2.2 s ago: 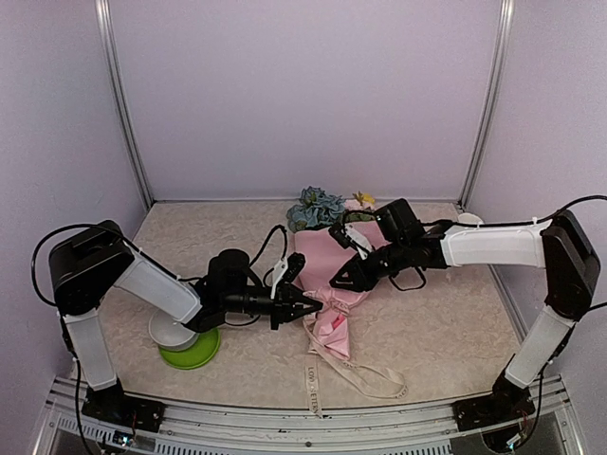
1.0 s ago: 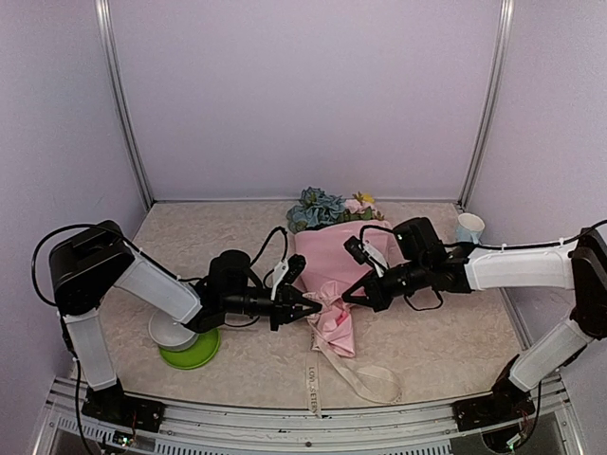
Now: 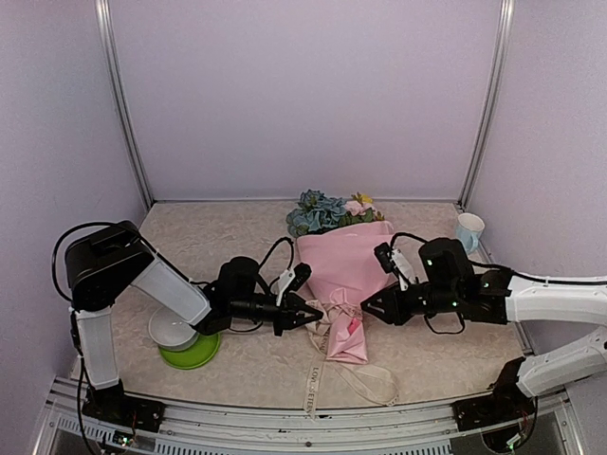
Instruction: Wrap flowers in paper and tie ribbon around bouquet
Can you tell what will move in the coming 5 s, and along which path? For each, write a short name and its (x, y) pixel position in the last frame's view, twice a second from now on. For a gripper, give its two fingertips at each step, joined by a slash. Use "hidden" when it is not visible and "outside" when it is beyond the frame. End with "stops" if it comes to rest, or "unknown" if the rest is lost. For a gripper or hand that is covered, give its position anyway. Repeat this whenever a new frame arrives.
cream printed ribbon: (343, 361) (343, 361) (343, 361) (343, 362) (342, 364) (340, 365) (340, 365) (339, 365) (336, 349) stops
robot's left gripper: (321, 315)/(321, 315) (321, 315)/(321, 315) (321, 313)/(321, 313) (321, 314)/(321, 314) (321, 315)/(321, 315) (323, 314)/(323, 314) (322, 315)/(322, 315) (322, 315)/(323, 315) (324, 315)/(324, 315) (333, 316)/(333, 316) (334, 316)/(334, 316)
robot's right gripper: (362, 306)/(369, 302) (345, 390)/(355, 381) (348, 389)/(348, 389) (335, 381)/(335, 381) (340, 367)/(349, 360) (335, 389)/(346, 379) (332, 382)/(343, 373) (323, 384)/(323, 384) (346, 314)/(346, 314) (351, 321)/(351, 321) (350, 309)/(359, 308)

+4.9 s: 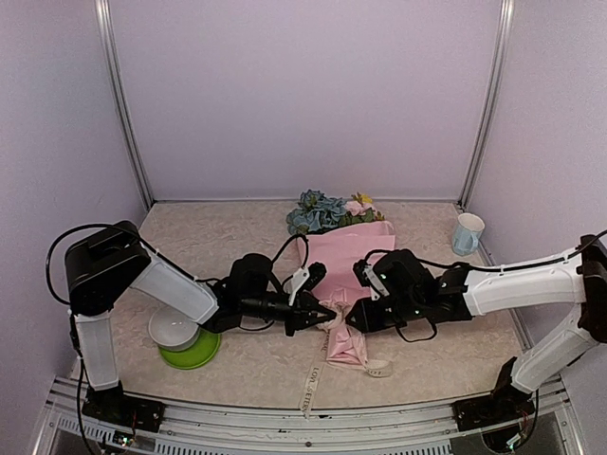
cream printed ribbon: (338, 346) (338, 346) (338, 350) (338, 354) (338, 356) (337, 355) (337, 355) (337, 355) (337, 356) (335, 358) (331, 350)
robot's left gripper: (334, 315)/(334, 315) (334, 319)/(334, 319) (333, 319)/(333, 320) (335, 316)/(335, 316) (334, 315)/(334, 315) (331, 309)/(331, 309) (330, 310)/(330, 310) (325, 308)/(325, 308) stops
robot's right gripper: (347, 319)/(354, 318) (349, 293)/(355, 292) (341, 307)/(346, 304) (344, 298)/(344, 298) (349, 312)/(349, 312) (355, 312)/(359, 310) (324, 325)/(329, 316) (305, 371)/(310, 356) (319, 369)/(320, 368) (312, 364)/(312, 364) (346, 323)/(346, 323)

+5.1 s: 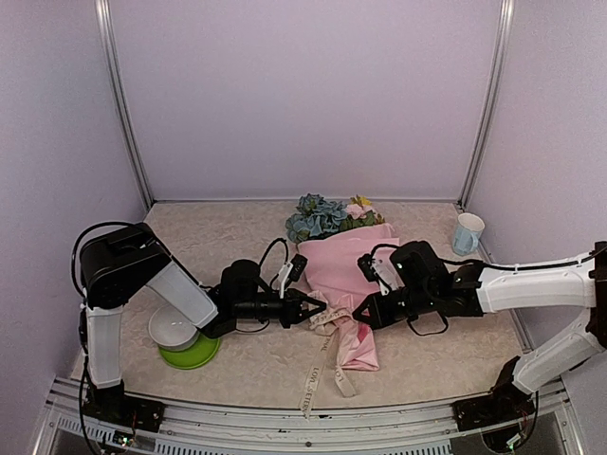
robot's left gripper: (324, 306)/(324, 306) (318, 302)/(322, 306) (276, 285)/(299, 295) (332, 286)/(355, 321) (339, 304)/(357, 335) (341, 307)/(350, 321) (348, 300)/(360, 317) (352, 307)/(360, 319) (347, 317)/(347, 317) (335, 310)/(335, 310) (335, 308)/(335, 308)
robot's right gripper: (354, 315)/(354, 315) (358, 320)/(358, 320) (358, 322)/(358, 322) (353, 312)/(353, 312) (352, 298)/(352, 298) (354, 297)/(354, 297) (354, 297)/(354, 297) (355, 296)/(355, 296) (356, 298)/(356, 298) (340, 309)/(346, 299) (349, 315)/(349, 303)

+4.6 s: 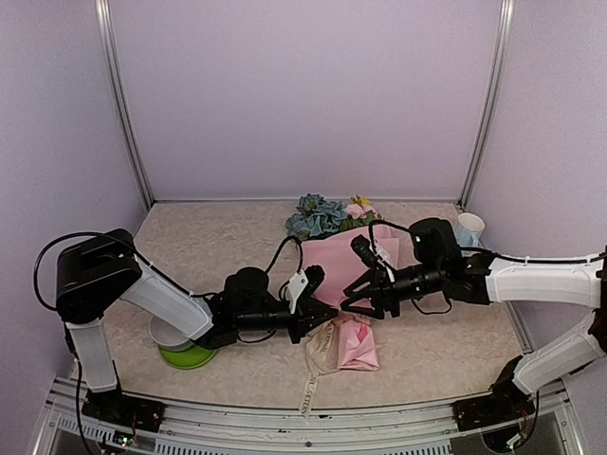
robot's left gripper: (336, 312)/(336, 312) (334, 305)/(334, 305) (336, 300)/(336, 300) (336, 298)/(337, 298) (322, 301)/(326, 311) (325, 301)/(328, 309) (333, 307)/(334, 307) (331, 317)/(331, 317) (335, 320)/(335, 320) (343, 320)/(344, 320) (346, 312)/(346, 312)
robot's right gripper: (343, 306)/(346, 293) (346, 318)/(346, 306) (331, 321)/(331, 312) (325, 315)/(325, 315) (326, 316)/(326, 316) (326, 317)/(326, 317) (327, 317)/(327, 316) (340, 303)/(344, 296) (351, 313)/(353, 311) (350, 305)/(350, 305) (348, 312)/(350, 308)

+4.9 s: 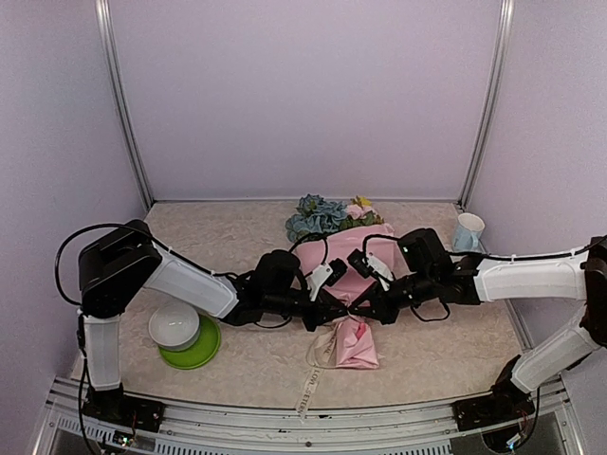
robot's right gripper: (349, 311)/(350, 309) (358, 294)/(366, 285) (356, 301)/(356, 300) (347, 307)/(348, 305) (349, 311)/(351, 307) (348, 313)/(353, 306) (352, 306)/(354, 303) (353, 307)/(359, 299) (359, 297)/(362, 294) (353, 302)/(357, 297) (351, 303)/(354, 300)

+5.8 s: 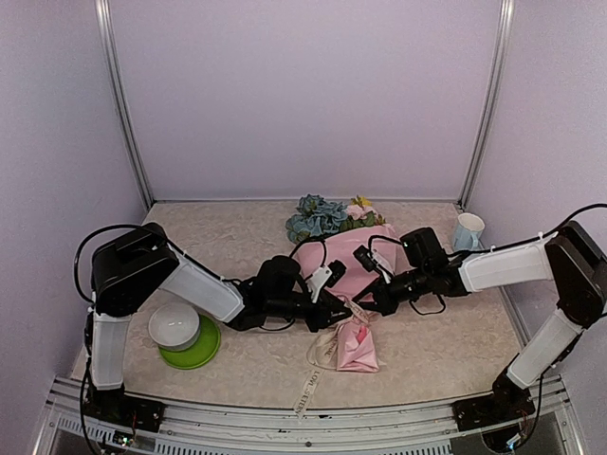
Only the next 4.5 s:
cream printed ribbon: (330, 342) (330, 339) (329, 337) (328, 336) (329, 335) (333, 332) (338, 329) (341, 326) (339, 322) (337, 318)
robot's left gripper: (346, 308)/(350, 313) (334, 301)/(340, 312) (289, 300)/(301, 316) (296, 304)/(306, 318) (303, 303)/(314, 320) (307, 318)/(307, 318) (293, 320)/(293, 320) (286, 313)/(286, 313) (277, 307)/(277, 307) (260, 297)/(274, 307)
robot's right gripper: (353, 303)/(353, 303) (357, 297)/(357, 297) (359, 296)/(359, 296) (359, 296)/(359, 296) (359, 297)/(359, 297) (369, 290)/(369, 290) (406, 311)/(406, 311) (426, 315)/(426, 315) (430, 313)/(430, 313) (421, 314)/(425, 315)

